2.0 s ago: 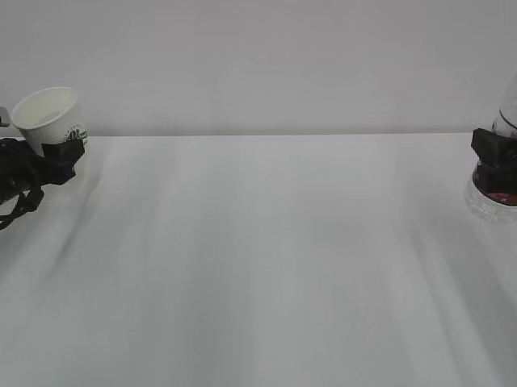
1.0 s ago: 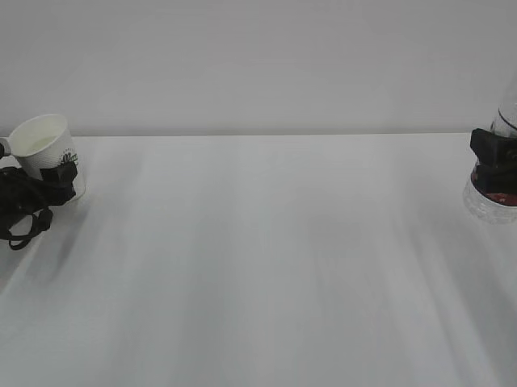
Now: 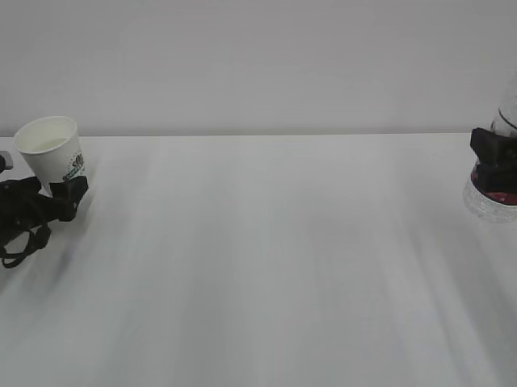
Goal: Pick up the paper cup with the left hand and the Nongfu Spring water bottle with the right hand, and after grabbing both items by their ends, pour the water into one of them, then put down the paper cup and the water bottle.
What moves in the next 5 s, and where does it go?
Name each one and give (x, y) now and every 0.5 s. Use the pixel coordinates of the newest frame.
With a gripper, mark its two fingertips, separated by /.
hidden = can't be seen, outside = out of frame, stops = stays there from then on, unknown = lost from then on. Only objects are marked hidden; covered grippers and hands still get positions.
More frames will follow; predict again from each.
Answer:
clear water bottle with red label: (511, 145) (512, 140) (515, 140) (502, 159) (487, 149) (474, 147) (460, 151) (447, 150) (443, 149) stops
robot's left gripper: (43, 182)/(84, 181) (25, 191)/(68, 190) (13, 168)/(55, 170) (2, 136)/(45, 141) stops
robot's right gripper: (480, 140)/outside (481, 134)/outside (487, 134)/outside (472, 162)/(515, 158) (455, 156)/(496, 151) (440, 158)/(479, 153) (428, 164)/(465, 159) (418, 164)/(453, 159) (415, 161)/(450, 156) (405, 156)/(450, 149) (407, 160)/(453, 152)

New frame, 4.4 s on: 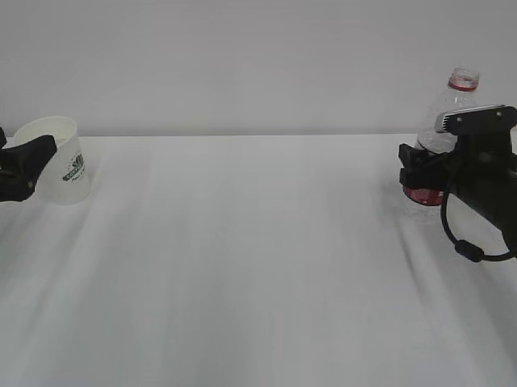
robot's left gripper: (6, 136)/(47, 141) (6, 135)/(47, 141) (6, 135)/(47, 141) (5, 134)/(46, 140) outside/(16, 92) outside outside outside outside stops
robot's right gripper: (405, 157)/(449, 150) (406, 157)/(452, 149) (419, 150)/(468, 143) (430, 161)/(481, 154) (447, 145)/(502, 136) (474, 117)/outside (494, 98)/outside outside outside outside outside

